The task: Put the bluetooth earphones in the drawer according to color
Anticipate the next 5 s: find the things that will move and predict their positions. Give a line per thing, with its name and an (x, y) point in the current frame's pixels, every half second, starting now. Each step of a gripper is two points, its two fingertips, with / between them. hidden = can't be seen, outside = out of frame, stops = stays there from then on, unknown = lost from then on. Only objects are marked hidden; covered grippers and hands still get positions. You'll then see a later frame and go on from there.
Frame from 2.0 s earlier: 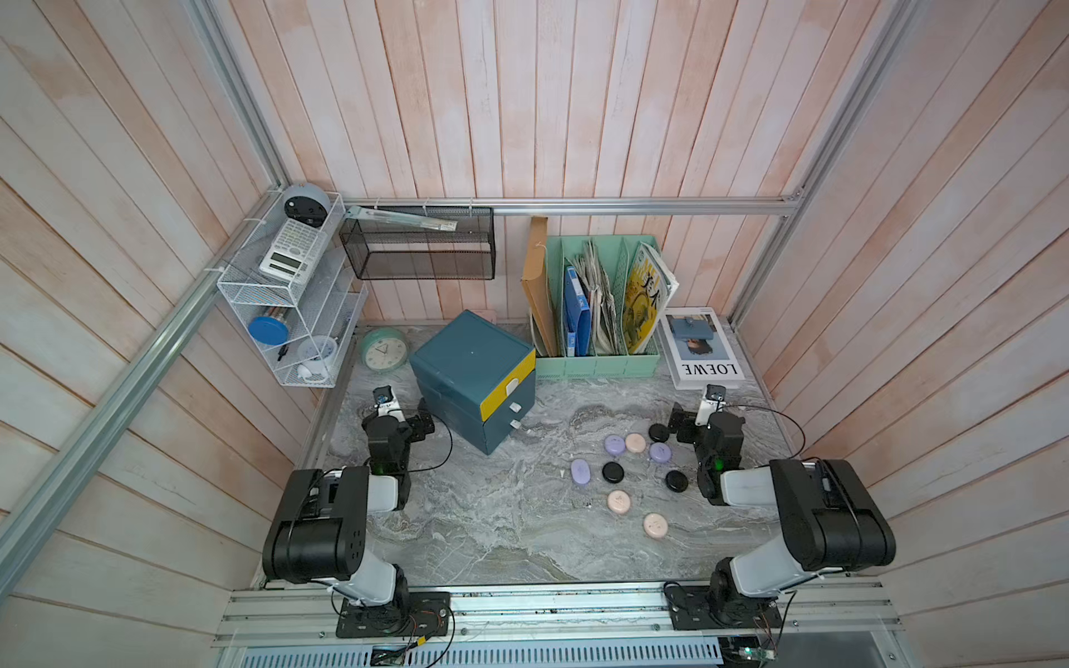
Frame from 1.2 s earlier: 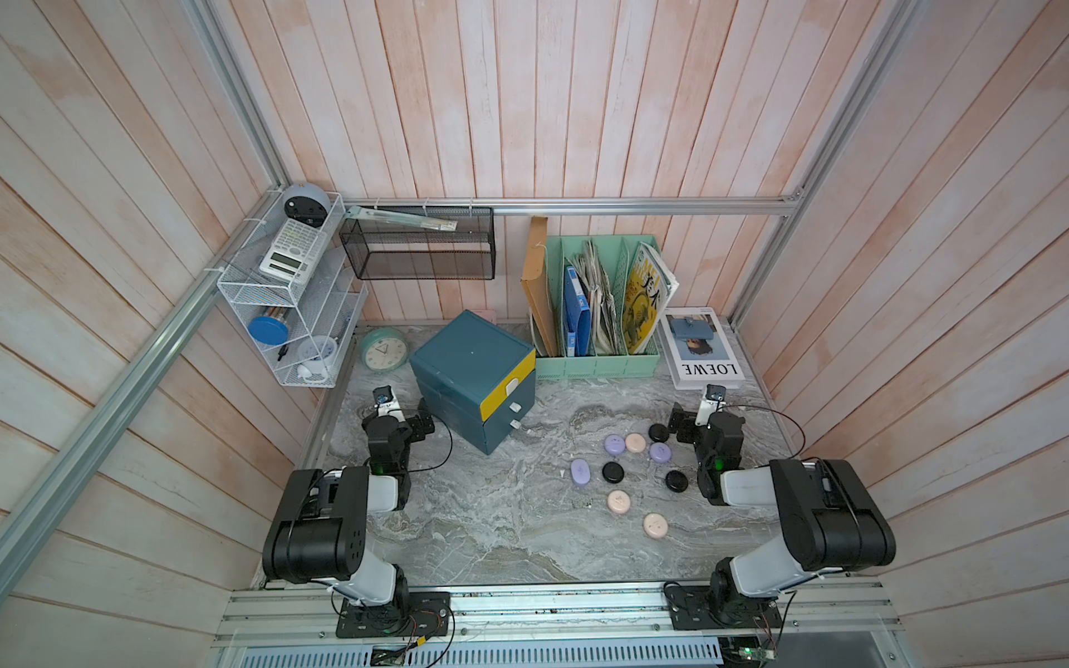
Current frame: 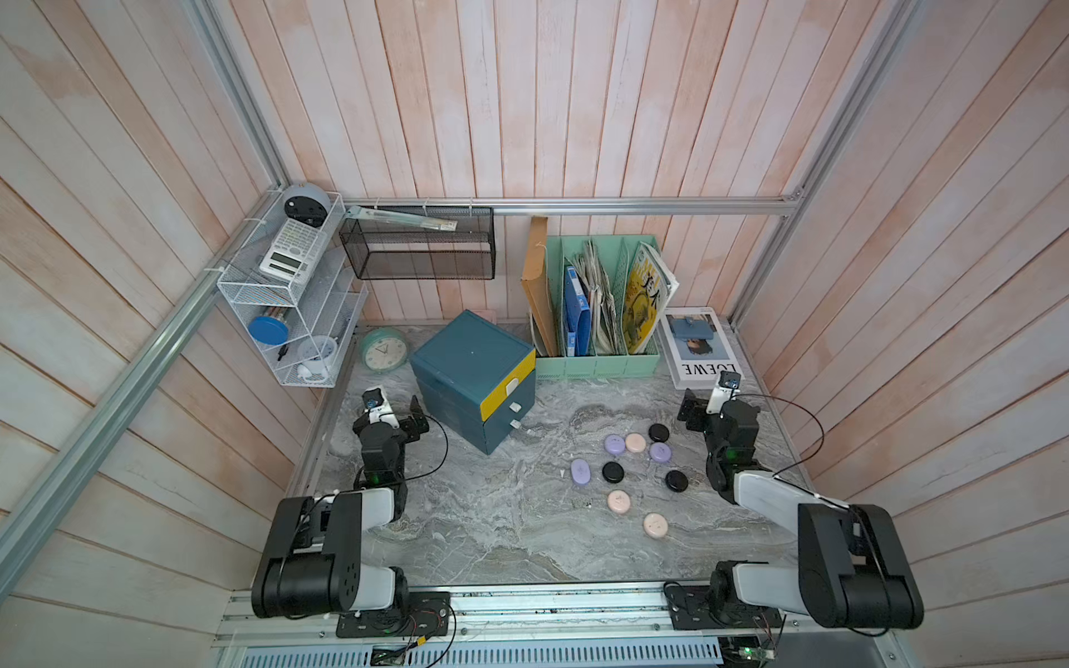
robot's left gripper: (373, 408)/(414, 398) (356, 368)/(404, 358) (397, 344)/(445, 347) (418, 351)/(461, 357) (418, 357)/(461, 360) (428, 359)/(465, 363) (430, 358)/(465, 363) (443, 362)/(460, 365) (459, 369)/(477, 374) (476, 374)/(493, 382) (481, 378)/(499, 390)
robot's right gripper: (688, 391)/(726, 396) (672, 380)/(708, 383) (635, 390)/(666, 388) (619, 392)/(644, 392) (590, 370)/(611, 370) (553, 378)/(571, 378) (541, 374)/(554, 379) (527, 379)/(537, 386) (519, 380)/(528, 389) (511, 388)/(520, 397) (510, 384)/(517, 393)

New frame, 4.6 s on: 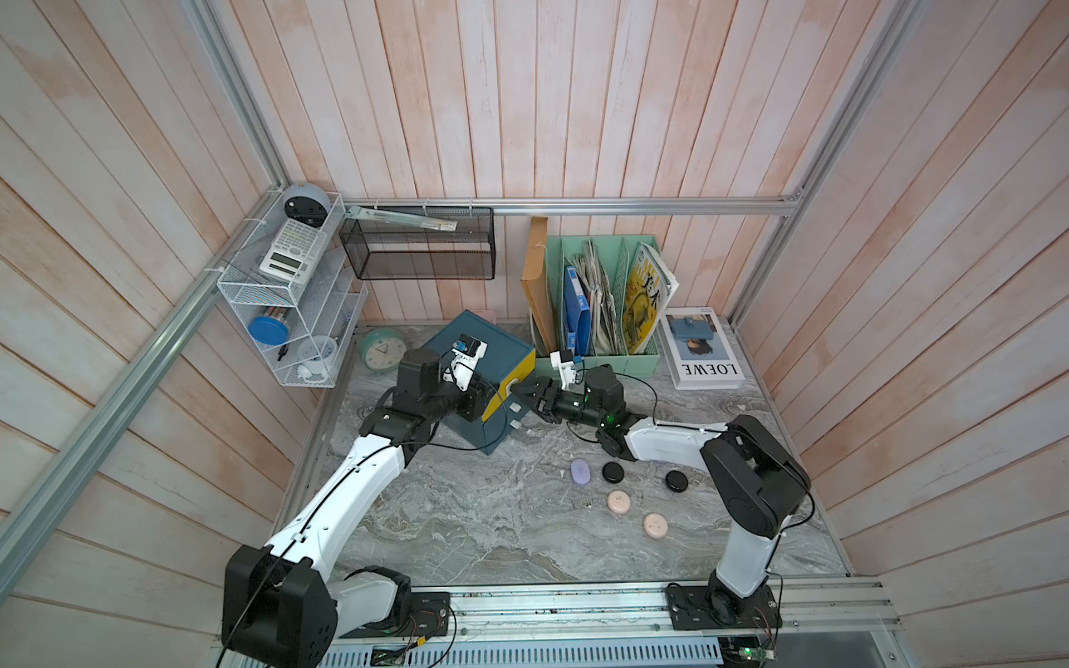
robot's right gripper: (511, 388)/(519, 398) (510, 383)/(517, 393) (507, 378)/(514, 389) (506, 381)/(512, 391) (506, 381)/(510, 390) (510, 382)/(513, 390) (513, 384)/(515, 392) (523, 389)/(525, 397) (529, 393)/(531, 401) (536, 398)/(539, 406) (540, 402)/(543, 410)

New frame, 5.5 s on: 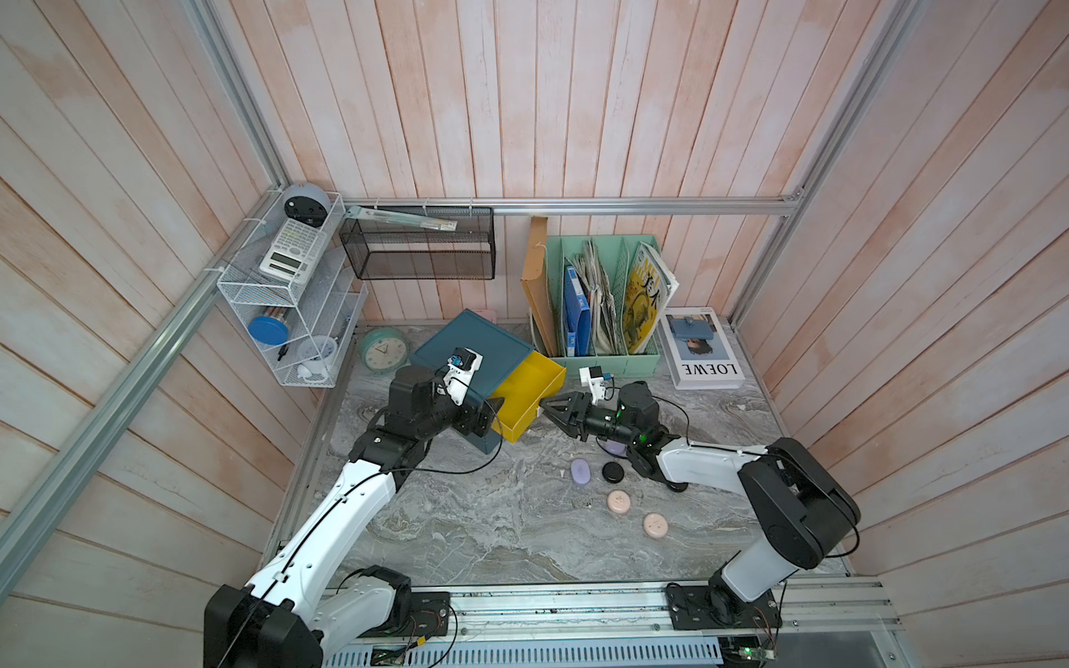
robot's left gripper: (465, 378)/(502, 400) (465, 378)/(502, 400) (465, 376)/(502, 398) (468, 353)/(508, 376) (505, 346)/(544, 376) (548, 379)/(580, 417) (558, 395)/(587, 435) stops
robot's right gripper: (541, 403)/(544, 411) (542, 404)/(545, 411) (544, 401)/(553, 419) (587, 397)/(610, 409) (645, 425)/(681, 438) (662, 461)/(703, 477) (658, 481)/(698, 495) (660, 480)/(697, 492) stops

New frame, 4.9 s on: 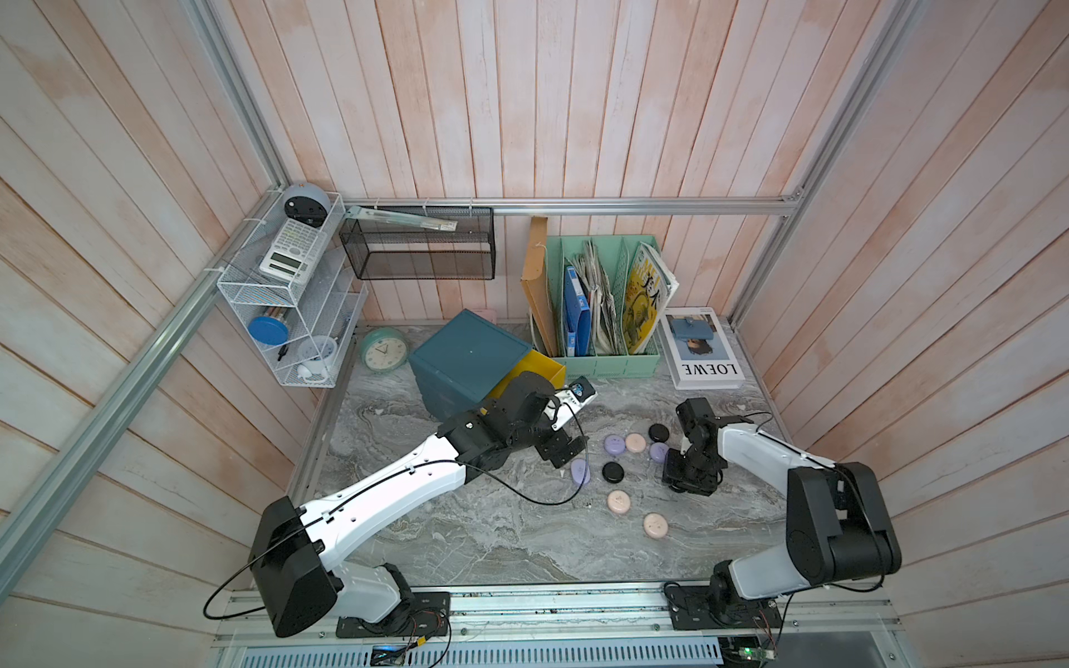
black round earphone case: (676, 481) (674, 463) (653, 414) (600, 382) (551, 371) (537, 368) (536, 375) (533, 384) (536, 382) hidden (536, 382)
robot's left gripper: (558, 398)/(585, 439) (555, 396)/(583, 436) (517, 362)/(553, 397) (494, 360)/(531, 394) (476, 357)/(514, 387) (476, 356)/(514, 385) (471, 353)/(511, 381) (470, 351)/(510, 378) (495, 358)/(532, 390) (529, 377)/(563, 415) (552, 396)/(582, 436)
robot's right gripper: (666, 483)/(689, 491) (668, 467)/(691, 474) (642, 410)/(664, 412) (588, 387)/(607, 383) (539, 377)/(556, 370) (525, 375)/(542, 368) (522, 379)/(543, 371) (519, 382)/(546, 372) (542, 367)/(575, 355) (613, 375)/(648, 374) (644, 394)/(679, 401)

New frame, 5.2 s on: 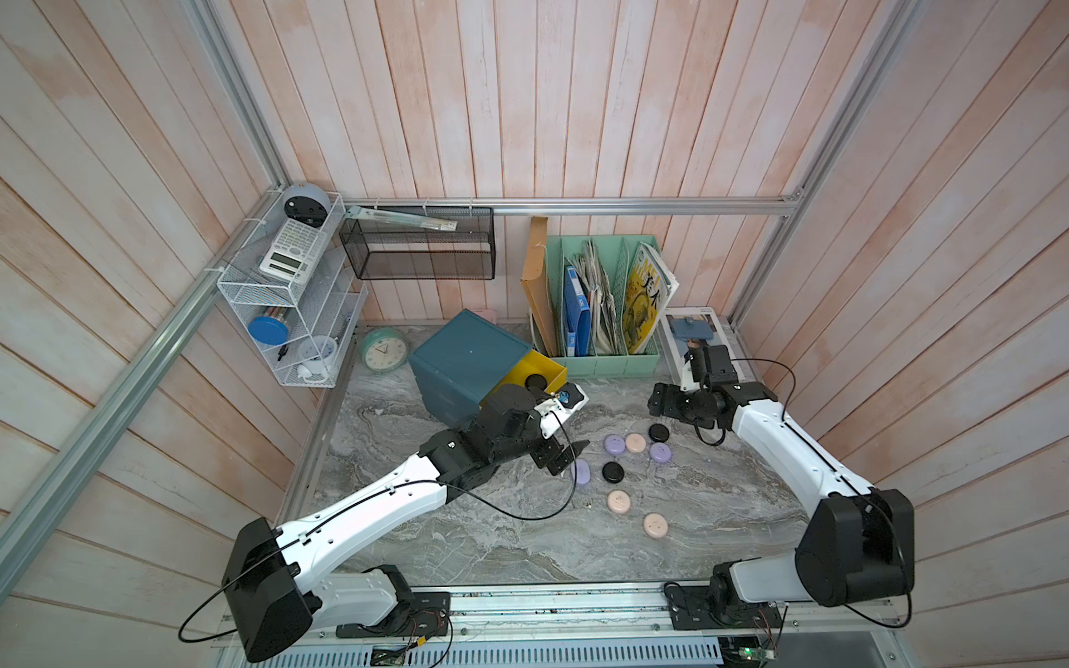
black round earphone case: (658, 433) (658, 433) (658, 433) (658, 433) (658, 433) (658, 433) (660, 434) (658, 427) (645, 407) (620, 378) (588, 370)
robot's left gripper: (557, 401)/(586, 442) (563, 407)/(591, 448) (565, 411)/(593, 453) (565, 415)/(592, 456) (566, 413)/(593, 454) (564, 412)/(592, 453) (563, 413)/(590, 455) (561, 411)/(588, 453) (524, 380)/(558, 417) (495, 364)/(532, 394) (481, 358)/(520, 386)
robot's right gripper: (649, 403)/(684, 413) (646, 420)/(681, 429) (644, 430)/(678, 438) (644, 428)/(674, 437) (645, 430)/(672, 438) (649, 431)/(671, 438) (650, 433)/(672, 439) (651, 427)/(672, 433) (635, 408)/(657, 410) (609, 373)/(631, 371) (573, 369)/(593, 363)

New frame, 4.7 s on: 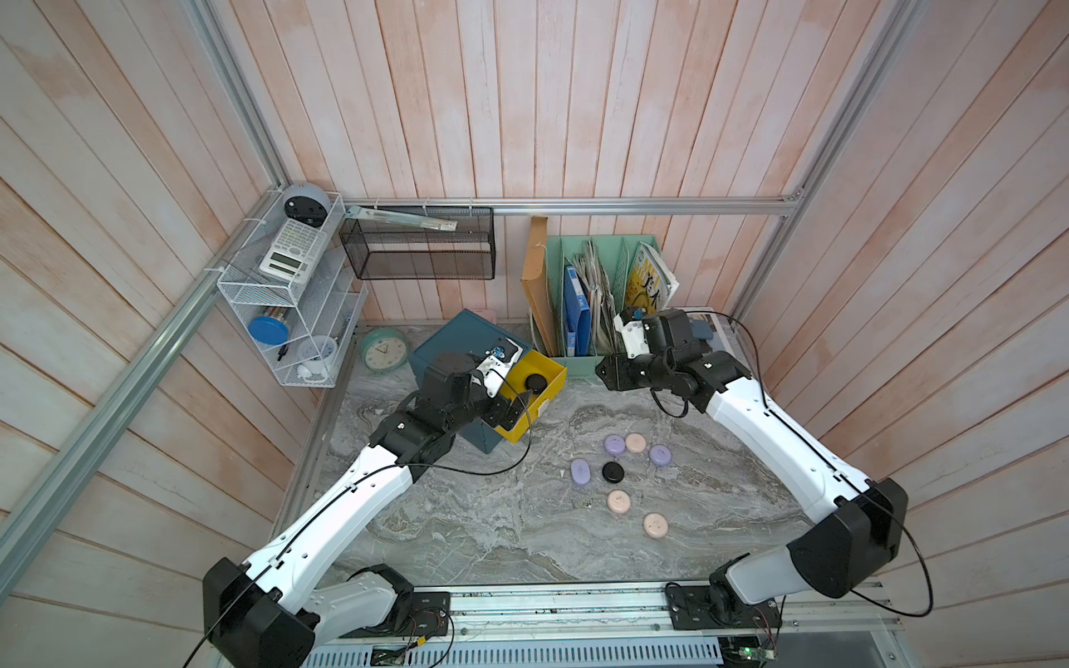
black round earphone case: (536, 382) (536, 382) (536, 382) (536, 382) (533, 388) (524, 404) (524, 404) (524, 404) hidden (521, 401) (521, 401)
black round earphone case: (606, 372) (571, 369) (546, 367) (537, 371) stops
robot's left gripper: (492, 363)/(529, 392) (476, 356)/(515, 384) (465, 355)/(504, 384) (464, 361)/(502, 391) (466, 362)/(504, 392) (469, 363)/(507, 393) (490, 370)/(525, 405) (513, 383)/(544, 424) (531, 397)/(558, 441) (539, 403)/(564, 449) (540, 405)/(564, 451)
robot's right gripper: (596, 370)/(617, 367) (561, 367)/(580, 361) (530, 366)/(548, 358) (524, 375)/(542, 368) (523, 378)/(545, 368) (525, 377)/(551, 365) (559, 381)/(591, 368) (591, 415)/(625, 408) (598, 441)/(632, 437) (601, 466)/(634, 463) (601, 472)/(631, 470)

